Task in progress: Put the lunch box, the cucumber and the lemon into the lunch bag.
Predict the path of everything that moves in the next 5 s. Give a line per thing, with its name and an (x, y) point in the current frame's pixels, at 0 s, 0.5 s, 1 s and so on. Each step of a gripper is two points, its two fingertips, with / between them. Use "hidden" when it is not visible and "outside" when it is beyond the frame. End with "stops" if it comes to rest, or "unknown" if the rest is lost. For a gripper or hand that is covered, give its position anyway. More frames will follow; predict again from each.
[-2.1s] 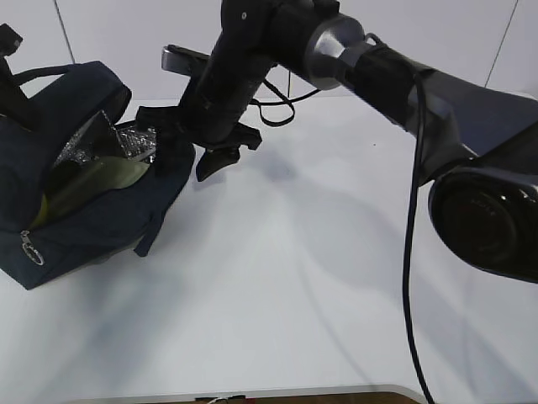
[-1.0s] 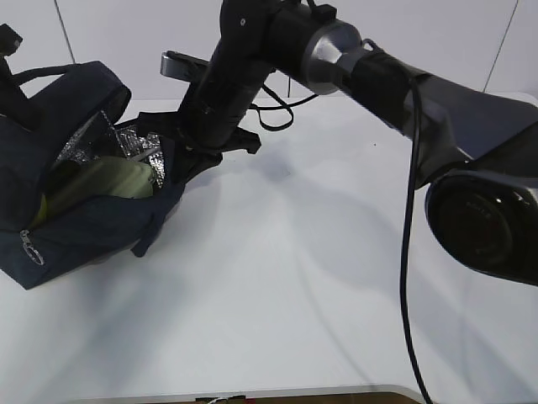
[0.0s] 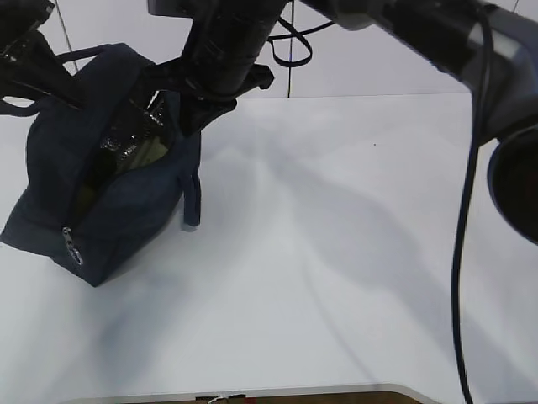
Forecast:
navy lunch bag: (110, 167) (157, 158) (205, 149) (229, 145) (240, 158) (238, 174) (237, 183) stops
pale green lunch box: (125, 173) (173, 165) (221, 157) (242, 154) (248, 165) (249, 177) (251, 182) hidden hidden hidden hidden
dark green cucumber: (100, 170) (146, 164) (192, 157) (218, 154) (226, 165) hidden hidden hidden hidden hidden hidden
yellow lemon: (82, 199) (132, 195) (181, 190) (209, 188) (218, 195) hidden hidden hidden hidden hidden hidden
robot's left gripper: (82, 103)/(82, 103) (118, 93)/(118, 93) (165, 88)/(165, 88) (198, 82)/(198, 82) (204, 103)/(204, 102) (202, 118)/(202, 118) (211, 133)/(212, 133) (207, 142)/(210, 139) (189, 145)/(202, 130) (164, 100)/(183, 84) (84, 53)/(108, 46)
robot's right gripper: (196, 123)/(197, 122) (239, 96)/(240, 96) (297, 84)/(298, 84) (310, 79)/(311, 79) (314, 77)/(316, 77) (309, 100)/(310, 100) (302, 106)/(303, 105) (276, 106)/(299, 97) (268, 92)/(298, 81) (262, 36)/(296, 28) outside

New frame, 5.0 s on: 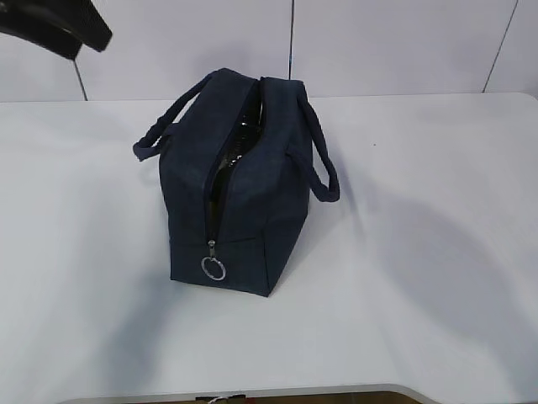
robot's left gripper: (76, 45)/(100, 38) outside outside outside outside stops
robot's right gripper: outside (397, 11)/(441, 1) (403, 153)/(441, 136) (312, 232)/(338, 202) (266, 277)/(290, 248) (226, 287)/(249, 263) (228, 311)/(248, 283) (216, 299)/(234, 272) (220, 292)/(237, 265) (215, 300)/(232, 273) (207, 290)/(224, 264)

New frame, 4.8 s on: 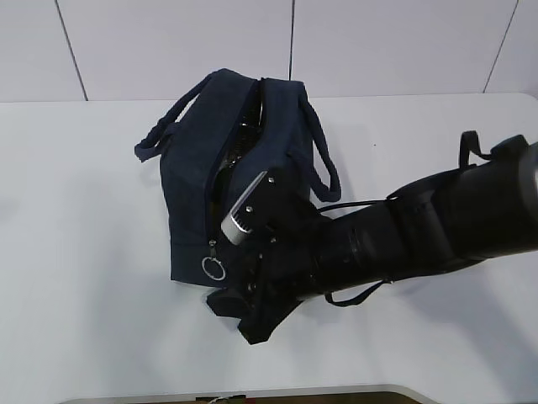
robot's right gripper: (214, 301)/(230, 274) (198, 298)/(214, 271) (193, 293)/(210, 267) (199, 291)/(216, 265) (203, 286)/(212, 270) (211, 280)/(218, 270) (212, 266)/(212, 266) (213, 251)/(213, 251) (213, 259)/(214, 259) (219, 258)/(219, 258) (221, 231)/(222, 231)

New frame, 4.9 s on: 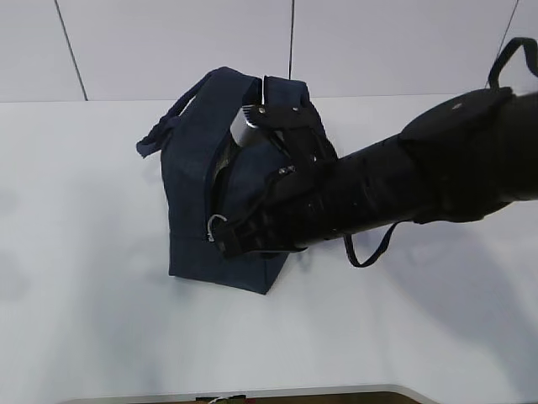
navy lunch bag: (236, 179) (238, 177) (232, 175) (226, 172) (223, 174) (223, 177) (222, 178) (220, 180) (218, 183) stops
robot's left gripper: outside outside outside (49, 244)/(62, 254) (93, 211)/(111, 227) (137, 201)/(153, 218) (154, 201)/(162, 210) (158, 210)/(158, 210) (156, 218)/(156, 218) (154, 222)/(154, 222) (154, 224)/(154, 224)
robot's right gripper: (221, 237)/(221, 237) (216, 204)/(216, 204) (208, 171)/(208, 170) (198, 142)/(198, 142) (193, 141)/(193, 141) (196, 147)/(196, 147) (196, 148)/(196, 148) (198, 136)/(199, 136) (210, 95)/(210, 94) (223, 79)/(223, 79) (226, 61)/(227, 61)

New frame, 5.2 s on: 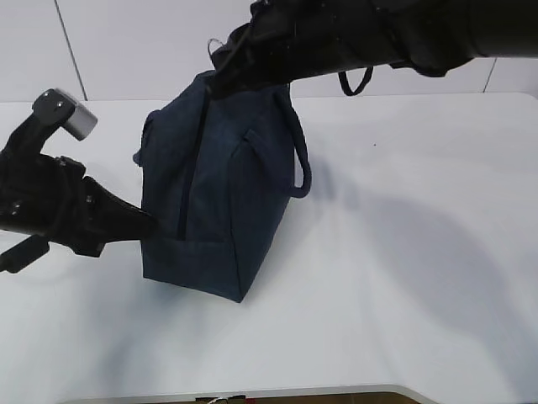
navy lunch bag: (216, 185) (215, 187) (214, 189) (213, 190) (213, 192) (212, 194) (212, 196) stops
robot's left gripper: (154, 224)/(154, 225) (137, 185)/(156, 195) (139, 121)/(160, 125) (159, 147)/(175, 148) (168, 154)/(170, 154) (170, 165)/(171, 165) (171, 171)/(173, 171) (168, 180)/(169, 181) (167, 169)/(178, 168) (158, 95)/(177, 86) (172, 81)/(191, 71)
robot's right gripper: (229, 63)/(229, 63) (211, 96)/(211, 96) (211, 97)/(211, 97) (211, 97)/(211, 97) (218, 87)/(218, 87) (243, 65)/(243, 65) (240, 56)/(240, 55) (256, 67)/(256, 67) (255, 70)/(255, 70) (251, 76)/(251, 75) (246, 67)/(246, 67)

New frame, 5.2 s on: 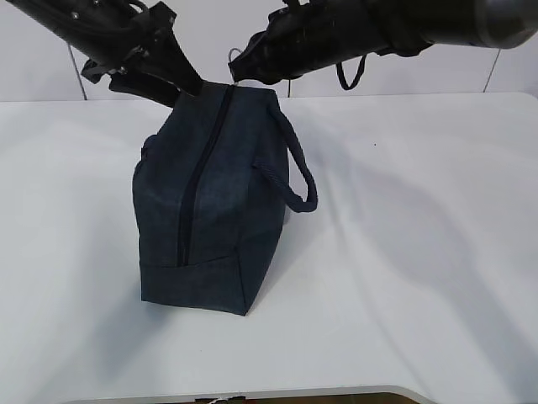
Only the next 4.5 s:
robot's left gripper: (182, 98)/(201, 88) (190, 122)/(200, 116) (194, 121)/(196, 119) (194, 122)/(196, 120) (192, 122)/(198, 120) (193, 122)/(197, 120) (193, 123)/(197, 121) (192, 124)/(196, 123) (193, 123)/(196, 121) (205, 130)/(209, 129)
robot's right gripper: (245, 69)/(245, 69) (245, 70)/(245, 70) (244, 71)/(244, 71) (244, 71)/(244, 71) (244, 71)/(244, 71) (244, 71)/(244, 71) (244, 71)/(244, 71) (244, 72)/(244, 72) (246, 69)/(246, 69) (257, 76)/(257, 76)

